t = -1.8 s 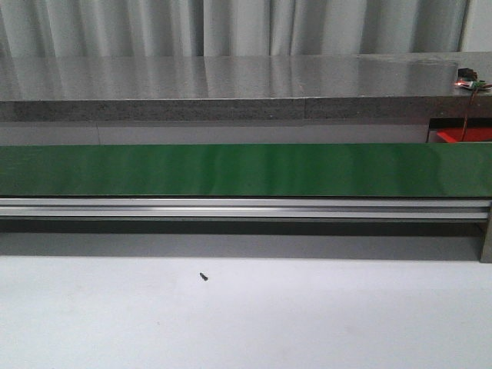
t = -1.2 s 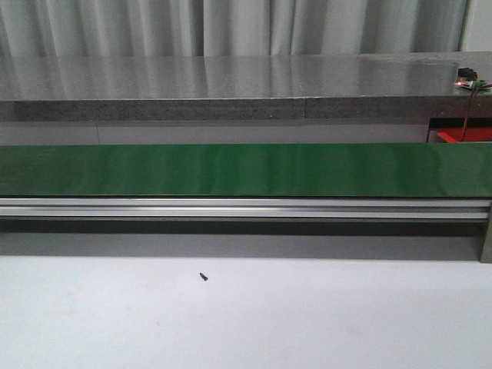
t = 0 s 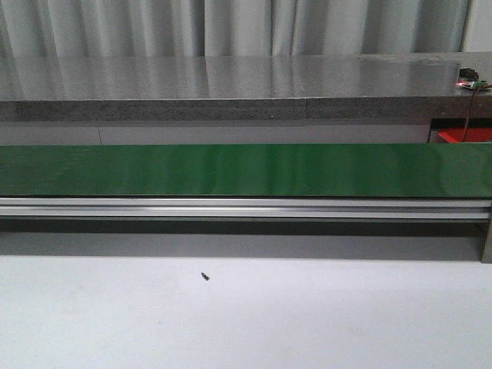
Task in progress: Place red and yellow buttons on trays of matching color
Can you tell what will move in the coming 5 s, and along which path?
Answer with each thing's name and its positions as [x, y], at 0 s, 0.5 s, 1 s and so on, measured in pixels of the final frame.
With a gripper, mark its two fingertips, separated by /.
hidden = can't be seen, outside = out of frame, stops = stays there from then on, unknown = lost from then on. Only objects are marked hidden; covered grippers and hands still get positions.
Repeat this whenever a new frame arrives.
red push button: hidden hidden [2, 157] [6, 148] [12, 142] [24, 141] [38, 141] [53, 141] [67, 141] [86, 141] [102, 141]

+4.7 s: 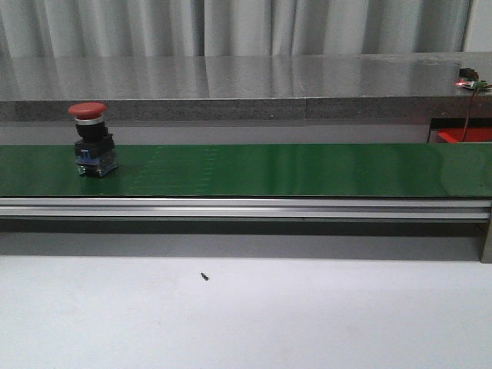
red push button: [93, 141] [108, 141] [124, 141] [140, 141] [157, 141] [171, 141] [187, 141] [203, 140] [219, 140] [235, 140] [252, 139]
yellow push button: hidden hidden hidden hidden hidden [2, 170] [7, 158] [16, 154] [25, 150] [41, 150] [58, 150]
robot's right gripper: outside outside outside outside outside outside outside outside [330, 15]/[385, 12] [237, 55]/[288, 55] [233, 125]/[279, 120]

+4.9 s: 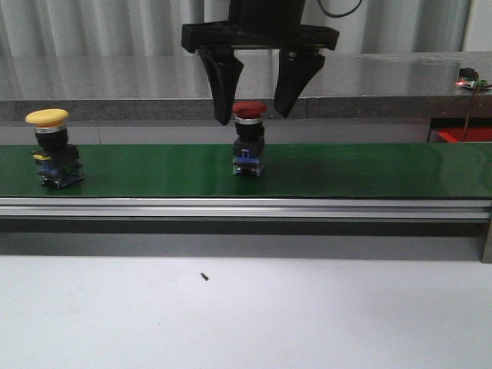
red push button: [249, 139] [275, 115] [376, 68] [489, 51] hidden hidden hidden hidden hidden hidden hidden
yellow push button: [55, 150] [72, 150] [90, 150] [106, 150] [124, 150] [143, 150] [161, 150] [181, 150] [200, 150] [220, 150] [240, 149]
robot's right gripper: [233, 116]/[280, 112] [247, 131]/[275, 128] [360, 38]/[388, 39] outside outside outside outside outside outside [404, 44]/[461, 51] [311, 71]/[370, 82]

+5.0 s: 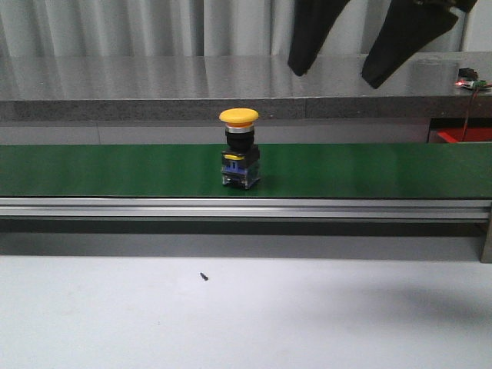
yellow push button: [240, 149] [256, 149] [273, 149] [290, 148] [304, 147] hidden hidden hidden hidden hidden hidden
robot's right gripper: [311, 71]/[370, 82] [281, 54]/[341, 68] [276, 85]/[337, 101] [270, 135]/[328, 146] [293, 152]/[327, 156] [381, 97]/[420, 97] outside outside outside outside outside

